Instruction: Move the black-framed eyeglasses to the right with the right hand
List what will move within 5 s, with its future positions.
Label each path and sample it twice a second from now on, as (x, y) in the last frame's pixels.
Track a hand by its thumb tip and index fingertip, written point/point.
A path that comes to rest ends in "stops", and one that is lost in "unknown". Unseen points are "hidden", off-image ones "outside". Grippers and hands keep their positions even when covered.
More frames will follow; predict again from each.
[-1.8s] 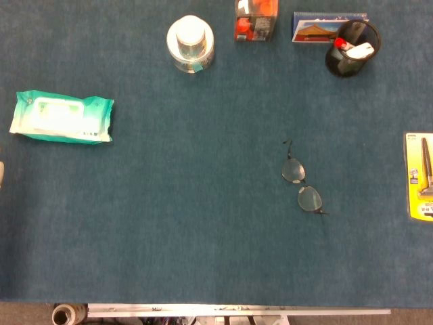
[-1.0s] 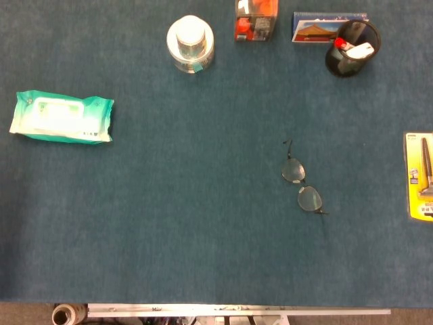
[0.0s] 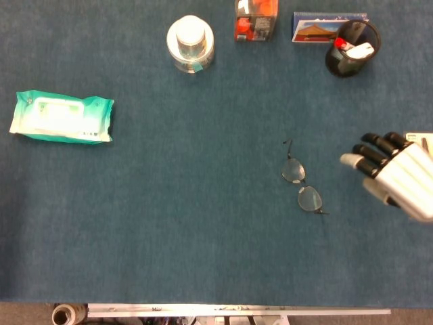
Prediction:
right robot hand: (365, 182)/(342, 159) (343, 214)/(313, 194) (338, 217)/(305, 198) (332, 216)/(299, 198) (329, 209)/(299, 190) (333, 209)/(302, 189) (327, 217)/(298, 197) (318, 209)/(289, 187) (313, 199)/(286, 175) (309, 194)/(282, 170) (306, 191)/(279, 168)

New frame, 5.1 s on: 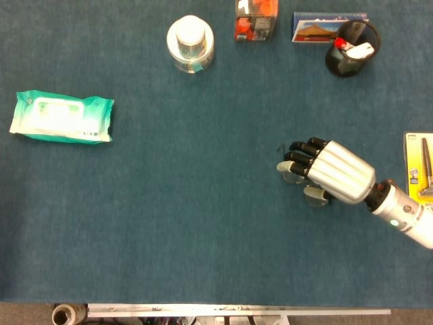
black-framed eyeglasses: (304, 181) (305, 180) (305, 180) (305, 180) (305, 180) (309, 177) (312, 175) (313, 175) (313, 175) (315, 176) (318, 176)
right robot hand: (305, 191)/(278, 167) (306, 197)/(279, 175) (317, 224)/(288, 201) (332, 241)/(302, 215) (337, 246)/(307, 219) (346, 232)/(318, 204) (358, 209)/(332, 181) (353, 211)/(327, 181) (339, 172)/(320, 152) (329, 169)/(311, 151) (322, 169)/(304, 153)

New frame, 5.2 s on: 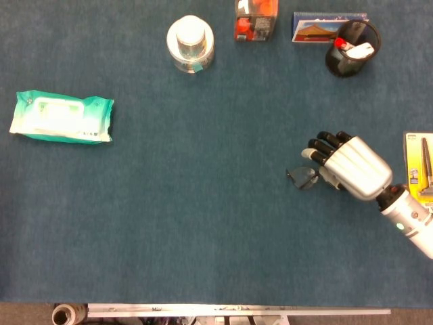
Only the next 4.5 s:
black-framed eyeglasses: (320, 177) (332, 177) (334, 177) hidden hidden (335, 177) stops
right robot hand: (321, 170)/(303, 154) (325, 171)/(309, 156) (324, 165)/(305, 148) (308, 168)/(288, 152) (287, 175)/(265, 159) (316, 165)/(297, 146) (342, 164)/(325, 146) (350, 169)/(334, 151) (354, 169)/(338, 152) (382, 152)/(366, 129)

